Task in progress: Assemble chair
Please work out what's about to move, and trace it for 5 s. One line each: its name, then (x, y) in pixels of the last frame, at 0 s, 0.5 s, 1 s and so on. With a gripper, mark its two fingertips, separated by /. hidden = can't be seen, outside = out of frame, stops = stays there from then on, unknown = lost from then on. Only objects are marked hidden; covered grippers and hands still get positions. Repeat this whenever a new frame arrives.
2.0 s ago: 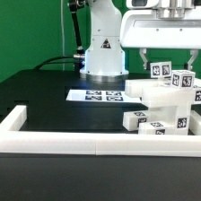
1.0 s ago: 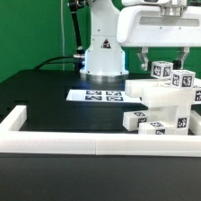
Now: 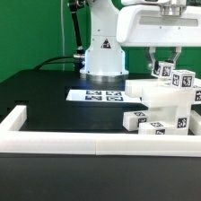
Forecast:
gripper: (156, 69)/(167, 69) (155, 69)/(169, 69) (156, 69)/(170, 70) (158, 69)/(170, 70) (159, 69)/(169, 70) (153, 69)/(178, 70) (151, 70)/(183, 70) (148, 70)/(180, 69) (152, 70)/(172, 69) (155, 70)/(169, 69) (156, 70)/(170, 70)

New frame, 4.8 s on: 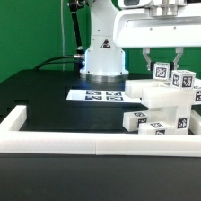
white cube nut with marker tags: (161, 71) (163, 71) (165, 71) (166, 71) (167, 71) (167, 71) (167, 71) (167, 71) (167, 72) stops
gripper: (155, 70)/(170, 70) (160, 70)/(172, 70) (162, 69)/(172, 70) (163, 69)/(172, 70) (155, 69)/(184, 69) (153, 70)/(185, 69) (152, 70)/(182, 69) (160, 70)/(174, 69) (162, 70)/(176, 70) (163, 70)/(176, 70) (164, 69)/(175, 70)

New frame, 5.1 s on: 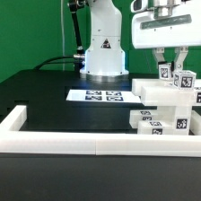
gripper: (164, 69)/(174, 70) (159, 69)/(184, 69) (156, 69)/(188, 68) (156, 69)/(188, 68) (157, 69)/(182, 69) (163, 69)/(176, 69) (163, 69)/(177, 69) (164, 69)/(177, 69) (161, 69)/(183, 68) (157, 69)/(189, 68) (157, 69)/(186, 68)

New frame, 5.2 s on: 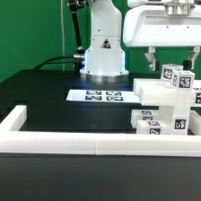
white chair assembly: (171, 103) (171, 103) (171, 103) (171, 103) (171, 103) (171, 103) (171, 103) (170, 103) (170, 103) (169, 103) (166, 103)
gripper: (158, 69)/(185, 69) (165, 69)/(178, 69) (166, 70)/(180, 69) (166, 70)/(181, 70) (160, 70)/(191, 70) (161, 70)/(191, 69) (161, 69)/(184, 69) (165, 69)/(177, 69) (166, 69)/(176, 69) (165, 70)/(179, 70) (166, 70)/(181, 70)

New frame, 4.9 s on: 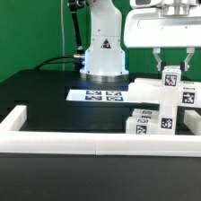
white cube nut with marker tags: (172, 74) (172, 74) (172, 74) (172, 74) (175, 74) (177, 74) (178, 74) (176, 74) stops
white chair assembly: (166, 103) (164, 103) (163, 103) (162, 103) (162, 103) (163, 102) (163, 102) (161, 103) (160, 103) (158, 101) (156, 101)
gripper: (166, 70)/(180, 70) (165, 70)/(185, 70) (160, 69)/(193, 69) (161, 69)/(190, 69) (163, 69)/(185, 69) (168, 69)/(180, 69) (169, 69)/(179, 69) (167, 69)/(181, 69) (168, 70)/(183, 70) (171, 71)/(184, 70) (171, 70)/(182, 70)

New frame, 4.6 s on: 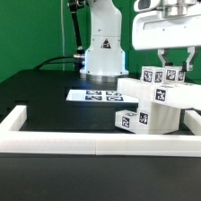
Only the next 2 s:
white cube nut with marker tags: (175, 74) (175, 75) (179, 76) (188, 80) (195, 82)
white chair assembly: (157, 100) (156, 101) (157, 103) (162, 105) (166, 107)
gripper: (171, 70)/(184, 70) (171, 70)/(183, 70) (165, 70)/(192, 68) (170, 64)/(198, 61) (172, 63)/(199, 61)

